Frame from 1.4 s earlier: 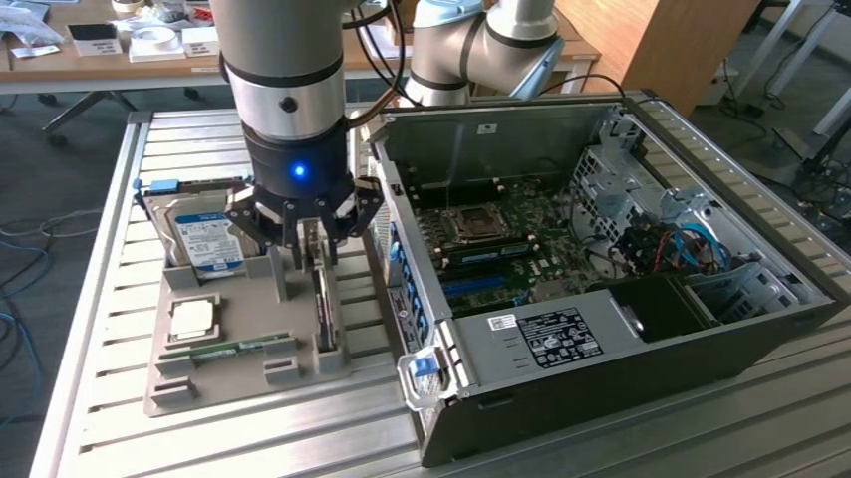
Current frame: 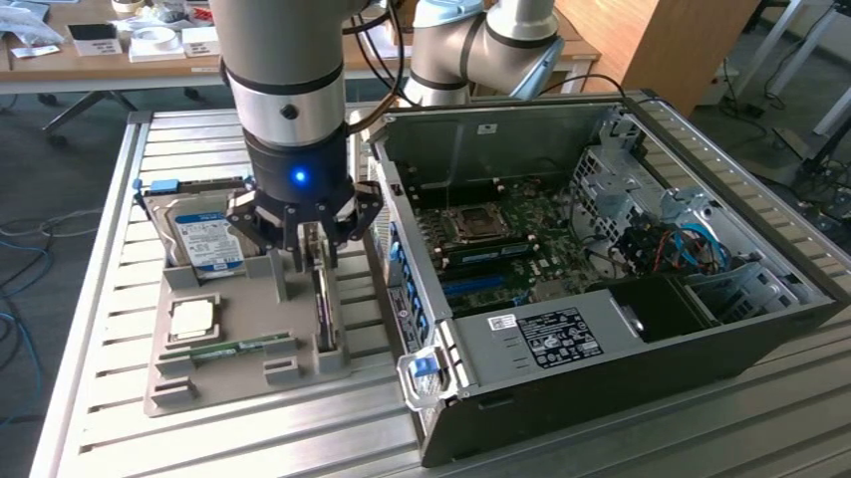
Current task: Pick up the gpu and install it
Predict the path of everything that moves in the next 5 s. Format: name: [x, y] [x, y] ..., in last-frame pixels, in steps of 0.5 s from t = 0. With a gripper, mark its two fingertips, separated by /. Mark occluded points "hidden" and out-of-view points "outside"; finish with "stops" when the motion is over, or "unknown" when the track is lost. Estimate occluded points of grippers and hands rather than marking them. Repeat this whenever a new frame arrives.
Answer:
gripper: [332, 263]/[301, 266] [332, 265]/[301, 268] [333, 267]/[302, 271] [333, 268]/[302, 271] [333, 271]/[303, 275] [334, 275]/[304, 278] [334, 277]/[304, 281] [334, 280]/[304, 283] stops

